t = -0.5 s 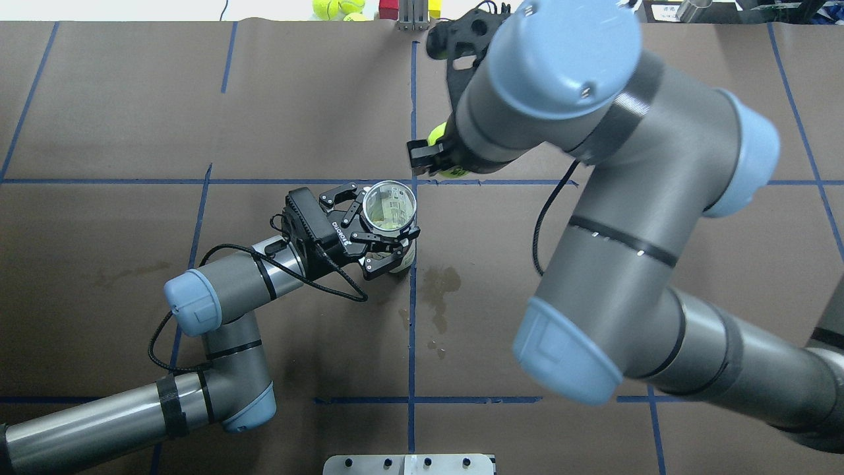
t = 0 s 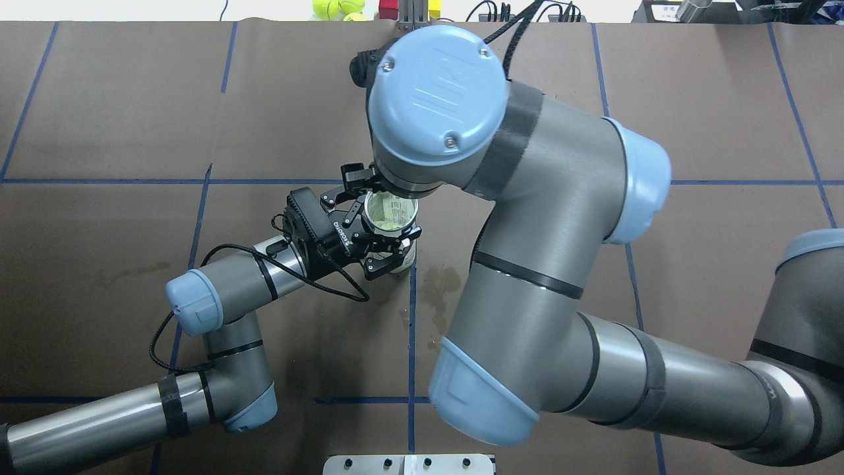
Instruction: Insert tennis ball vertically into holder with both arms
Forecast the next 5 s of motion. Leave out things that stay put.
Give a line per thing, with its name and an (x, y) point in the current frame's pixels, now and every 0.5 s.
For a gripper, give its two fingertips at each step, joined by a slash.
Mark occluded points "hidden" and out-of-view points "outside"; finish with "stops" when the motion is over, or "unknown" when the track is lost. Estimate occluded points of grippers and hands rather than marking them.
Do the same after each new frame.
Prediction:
yellow tennis ball: hidden hidden (392, 211) (390, 224) (390, 229) stops
robot's left gripper: (394, 190)/(421, 229) (395, 191)/(422, 229) (396, 192)/(423, 230) (395, 191)/(423, 231) (395, 185)/(426, 229) (397, 166)/(430, 214) (387, 123)/(425, 172) (372, 76)/(421, 130) (298, 67)/(345, 117) (211, 56)/(259, 101) (79, 40)/(123, 86)
robot's right gripper: (382, 187)/(426, 179) (365, 194)/(410, 186) (357, 201)/(422, 189) (355, 200)/(422, 187) (382, 154)/(451, 143) (415, 113)/(485, 101) (513, 73)/(576, 55) (659, 31)/(716, 2) (791, 39)/(839, 4) outside outside

